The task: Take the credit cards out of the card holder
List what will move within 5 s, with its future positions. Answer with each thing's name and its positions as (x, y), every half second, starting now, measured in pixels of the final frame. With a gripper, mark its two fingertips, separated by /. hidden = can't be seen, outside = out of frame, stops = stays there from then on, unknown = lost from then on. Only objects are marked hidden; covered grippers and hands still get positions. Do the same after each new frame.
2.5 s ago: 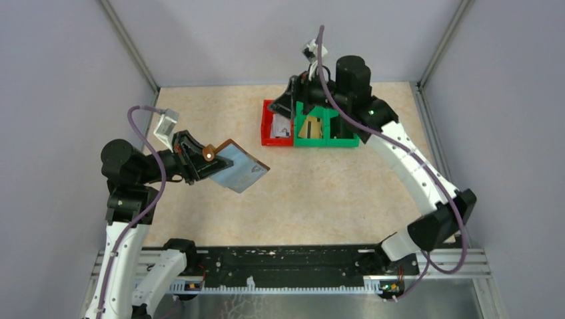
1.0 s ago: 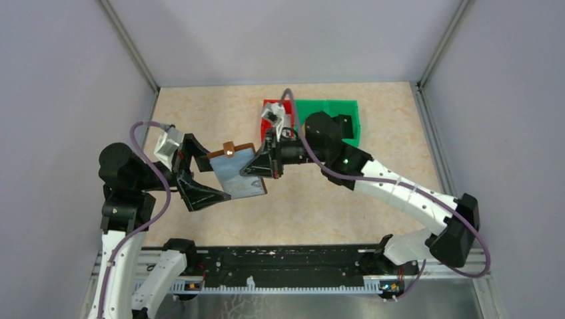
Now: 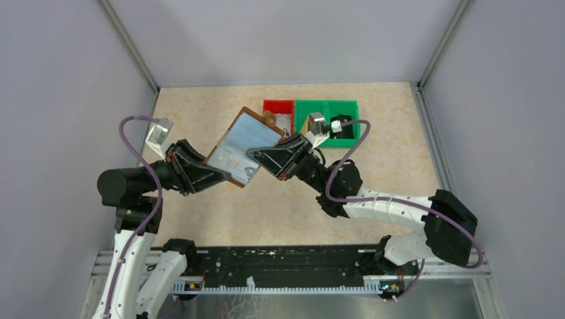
brown card holder: (245, 146) (246, 149) (245, 155) (242, 161) (243, 161) (246, 157) (247, 155) (246, 156) (246, 158) (246, 161) (245, 164)
robot's left gripper: (231, 169)/(231, 172) (232, 164)/(232, 166) (231, 173)/(231, 175) (231, 177)/(232, 179) (232, 168)/(233, 186) (232, 167)/(230, 178) (231, 160)/(230, 164) (230, 157)/(229, 160) (232, 157)/(233, 159) (233, 163)/(234, 165) (233, 165)/(234, 168)
robot's right gripper: (247, 150)/(247, 149) (248, 156)/(250, 144) (243, 154)/(251, 138) (249, 162)/(253, 151) (247, 161)/(248, 160) (251, 156)/(251, 155) (254, 155)/(254, 155) (252, 158)/(252, 156) (279, 135)/(285, 126) (239, 164)/(245, 155) (241, 175)/(247, 166)

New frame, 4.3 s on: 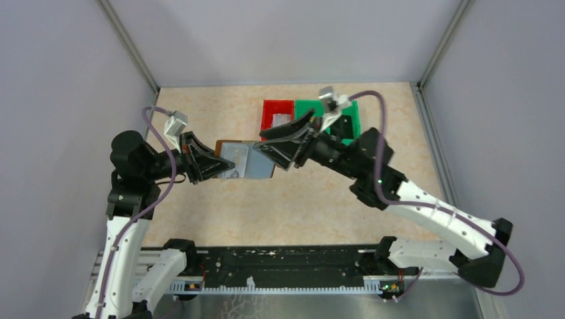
robot's right gripper: (254, 143)/(260, 132) (240, 172)/(245, 163) (242, 176)/(248, 168) (239, 172)/(241, 169) (244, 172)/(244, 171) (248, 172)/(248, 170) (244, 168)/(244, 167) (256, 169)/(256, 169) (246, 170)/(247, 165) (243, 164)/(243, 164) (247, 167)/(247, 167)

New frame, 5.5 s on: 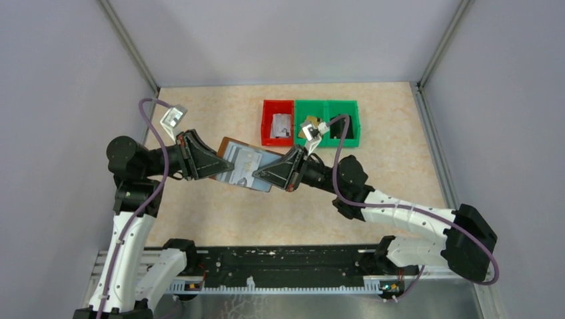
silver credit card: (245, 167) (266, 201) (277, 221) (286, 237) stops
robot's left gripper: (234, 164)/(234, 165) (234, 163)/(234, 164) (235, 161)/(235, 162) (235, 162)/(235, 163) (235, 166)/(235, 167) (235, 171)/(235, 172) (234, 175)/(234, 177) (234, 166)/(234, 167) stops
robot's right gripper: (253, 171)/(253, 171) (249, 171)/(249, 169) (254, 170)/(254, 170) (257, 170)/(259, 166) (263, 160)/(276, 145) (258, 166)/(272, 144) (259, 169)/(272, 148) (277, 176)/(292, 164) (292, 230)/(307, 231) (288, 244)/(302, 245) (280, 246)/(294, 246)

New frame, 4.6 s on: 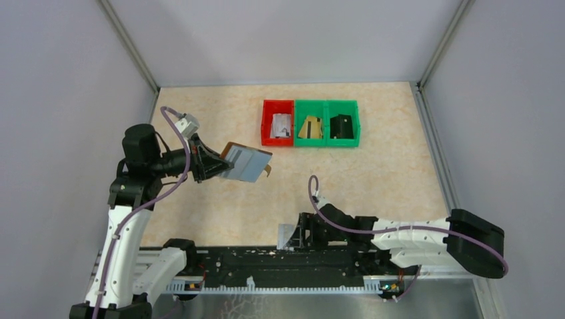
brown card holder: (244, 162) (243, 164) (242, 163) (242, 163) (243, 165) (246, 175) (248, 181) (249, 181) stops
robot's left gripper: (233, 162)/(234, 164) (231, 164)/(232, 166) (229, 164)/(230, 165) (228, 161)/(229, 163) (228, 162)/(229, 164) (231, 171)/(231, 173) (234, 181)/(234, 183) (235, 175)/(235, 177) (235, 171)/(235, 180) (236, 172)/(235, 185) (237, 176)/(235, 188)
robot's right gripper: (288, 244)/(302, 244) (279, 246)/(293, 246) (283, 244)/(290, 246) (282, 244)/(285, 245) (292, 239)/(292, 239) (283, 199)/(296, 192) (254, 180)/(271, 158) (257, 178)/(257, 177) stops

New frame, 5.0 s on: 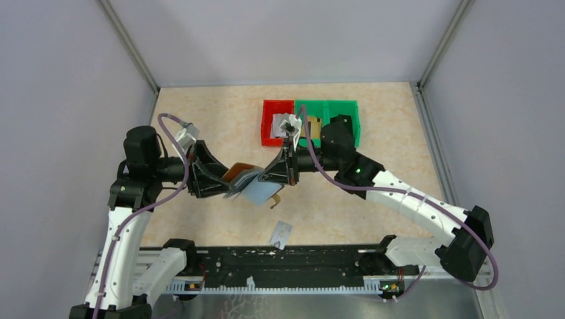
brown card holder: (252, 183) (252, 181) (249, 177) (248, 180) (248, 179) (247, 175) (245, 175) (245, 175) (245, 172) (244, 169) (243, 166)
robot's left gripper: (237, 176)/(235, 187) (232, 164)/(236, 175) (228, 156)/(235, 167) (236, 165)/(239, 180) (238, 178)/(237, 179) (236, 174)/(236, 176) (236, 173)/(236, 175) (237, 171)/(235, 180) (237, 175)/(237, 176) (238, 168)/(238, 169) (238, 162)/(238, 162)
robot's right gripper: (258, 177)/(259, 176) (257, 175)/(258, 175) (256, 176)/(256, 176) (255, 178)/(255, 178) (257, 181)/(258, 172) (267, 156)/(275, 138) (248, 178)/(250, 162) (239, 178)/(239, 177) (241, 183)/(241, 182) (258, 149)/(263, 140) (247, 177)/(251, 171)

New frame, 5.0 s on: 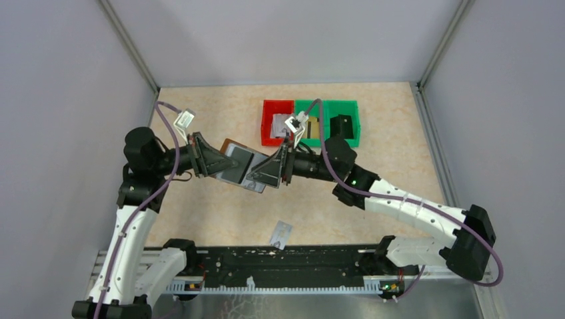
black credit card: (237, 165) (237, 163) (234, 161) (234, 161) (239, 163) (242, 165) (242, 164) (255, 164) (300, 147) (330, 124) (347, 112)
robot's right gripper: (247, 175)/(251, 170) (243, 173)/(247, 169) (241, 169)/(242, 168) (242, 165)/(242, 165) (245, 168)/(246, 168) (249, 170)/(249, 170) (243, 169)/(243, 169) (259, 169)/(259, 169) (302, 152)/(302, 152) (342, 118)/(342, 118) (345, 116)/(346, 116)

